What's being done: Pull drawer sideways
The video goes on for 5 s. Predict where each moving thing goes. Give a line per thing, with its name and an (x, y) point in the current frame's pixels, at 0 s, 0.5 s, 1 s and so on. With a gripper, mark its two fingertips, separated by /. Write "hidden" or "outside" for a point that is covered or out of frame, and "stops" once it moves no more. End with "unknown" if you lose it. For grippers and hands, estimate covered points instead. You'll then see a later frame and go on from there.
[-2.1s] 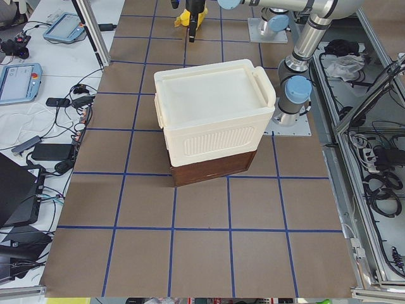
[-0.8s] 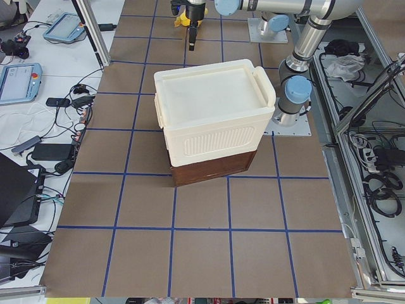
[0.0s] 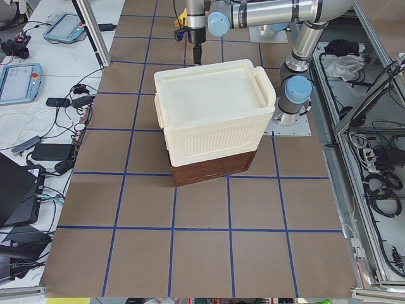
black two-finger gripper: (197, 70)/(200, 66) (193, 82)/(199, 77) (189, 94)/(195, 90) (186, 101)/(193, 98) (186, 104)/(193, 101) (185, 107)/(193, 103) (185, 109)/(193, 105) (186, 109)/(194, 106) stops

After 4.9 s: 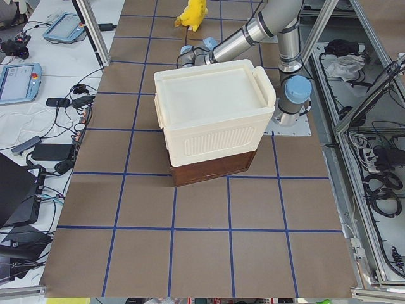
black two-finger gripper: (189, 109)/(196, 106) (189, 108)/(195, 106) (190, 108)/(195, 106) (191, 108)/(194, 106) (191, 108)/(194, 106) (191, 108)/(194, 106) (191, 106)/(194, 105) (191, 103)/(194, 102) (192, 101)/(194, 100) (191, 95)/(194, 94) (191, 94)/(194, 92)

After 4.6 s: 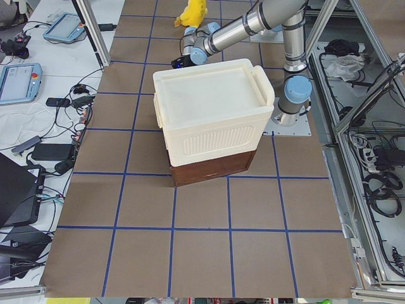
black two-finger gripper: (191, 94)/(194, 93) (190, 93)/(194, 92) (190, 93)/(195, 90) (189, 88)/(195, 85) (185, 70)/(191, 66) (184, 55)/(189, 52) (187, 50)/(191, 47) (190, 44)/(193, 42) stops

